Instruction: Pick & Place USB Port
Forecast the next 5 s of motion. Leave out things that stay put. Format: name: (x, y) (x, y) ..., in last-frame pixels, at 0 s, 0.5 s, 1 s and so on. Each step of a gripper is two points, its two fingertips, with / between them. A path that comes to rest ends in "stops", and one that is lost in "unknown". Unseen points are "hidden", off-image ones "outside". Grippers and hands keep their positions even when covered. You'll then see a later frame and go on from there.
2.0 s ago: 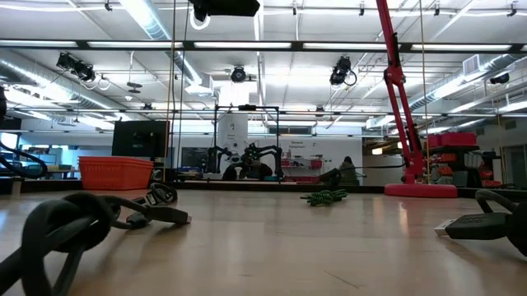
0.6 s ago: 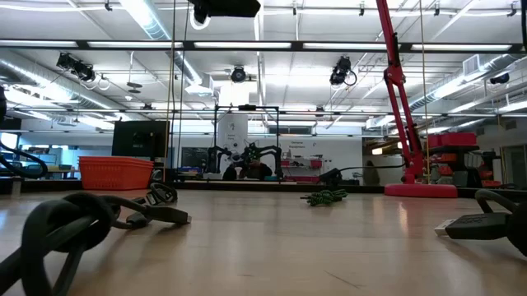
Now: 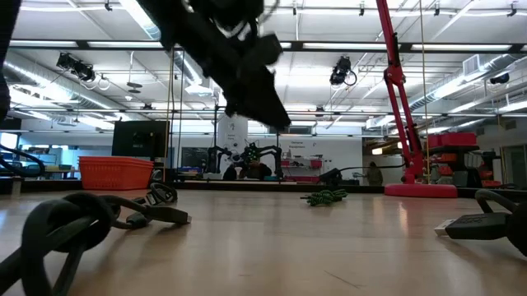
green braided cable: (324, 197) (324, 197) (324, 197) (324, 197) (323, 192) (317, 166) (311, 140) (306, 49) (304, 10) (286, 2) (286, 2)
robot's left gripper: (286, 131)/(291, 128) (306, 175)/(312, 173) (308, 176)/(316, 173) (313, 183)/(326, 177) (327, 201)/(343, 193) (321, 212)/(323, 211) (312, 134)/(313, 133) (306, 32)/(307, 31) (313, 5)/(313, 3) outside outside
robot's right gripper: outside outside/(400, 6) outside outside outside outside (409, 19)/(407, 24) (395, 9)/(397, 13) outside outside outside

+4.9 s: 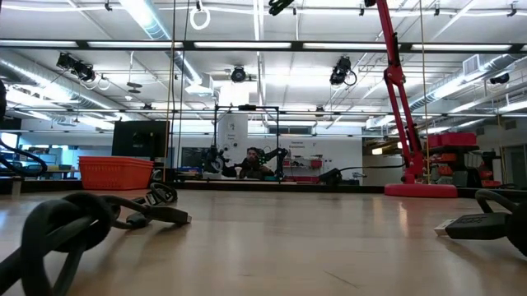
green braided cable: (284, 2) (292, 3) (300, 5) (303, 13) (401, 3) hidden hidden hidden hidden hidden hidden
robot's left gripper: outside outside outside (290, 4)/outside (267, 22)/(274, 20) (262, 30)/(269, 28) stops

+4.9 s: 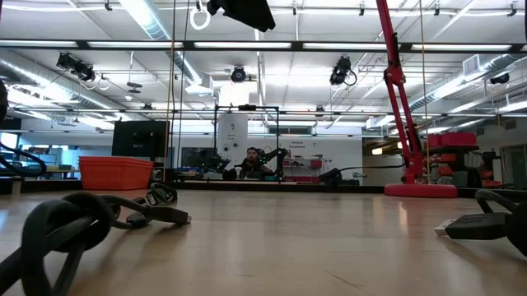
robot's left gripper: (266, 30)/(273, 27) (266, 30)/(273, 27) (266, 30)/(273, 27) (266, 30)/(273, 27) (266, 30)/(273, 27) (247, 47)/(252, 46) (230, 55)/(234, 55) (227, 53)/(230, 53) stops
robot's right gripper: outside outside outside outside outside outside/(519, 77) outside (480, 167)/(459, 176) (486, 195)/(463, 200) (478, 216)/(472, 216) (476, 218)/(476, 218)

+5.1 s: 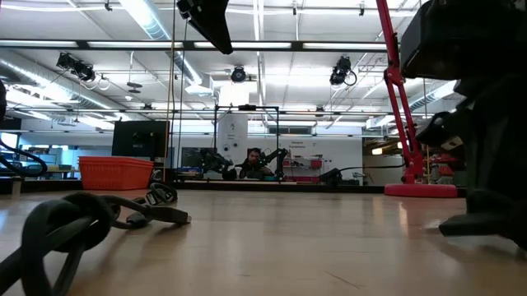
black knotted cable: (498, 220) (405, 85) (361, 27) (343, 3) (339, 1) (334, 0) (346, 0) (325, 20) (277, 53) (204, 64) (145, 86)
robot's left gripper: (227, 53)/(230, 53) (234, 49)/(238, 49) outside outside outside outside outside outside (302, 27)/(303, 25) (191, 62)/(192, 62) (144, 87)/(145, 87)
robot's right gripper: (476, 212)/(476, 212) (396, 90)/(396, 90) (351, 7)/(351, 7) outside outside outside outside outside outside outside outside

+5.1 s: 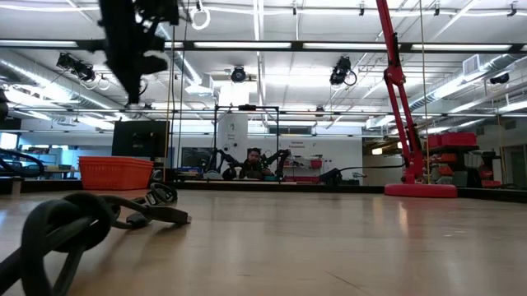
black knotted cable: (134, 92) (120, 136) (115, 150) (108, 157) (107, 158) (107, 158) (107, 158) (107, 158) (107, 158) hidden hidden
robot's left gripper: (133, 97)/(134, 98) (120, 129)/(121, 129) (119, 139)/(120, 140) (115, 139)/(125, 141) (141, 140)/(154, 138) (151, 139)/(163, 130) (120, 125)/(134, 109) (120, 170)/(137, 157) (151, 174)/(168, 161) (152, 202)/(170, 193) (161, 202)/(163, 201)

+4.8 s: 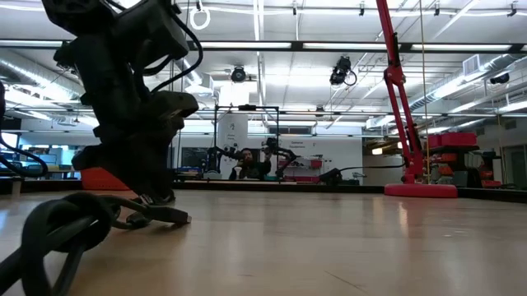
small black coiled USB cable: (155, 196) (166, 183) (146, 116) (119, 84) (116, 98) (119, 121) (117, 130) (116, 133) hidden hidden hidden
robot's left gripper: (154, 205)/(165, 199) (182, 183)/(183, 183) (163, 102)/(163, 103) (121, 78)/(122, 78) (118, 97)/(119, 97) (120, 120)/(121, 120) (121, 125)/(121, 125) (119, 127)/(120, 127) (115, 130)/(120, 131) (121, 130)/(129, 130) (122, 113)/(127, 107)
robot's right gripper: outside outside (375, 3)/(375, 4) stops

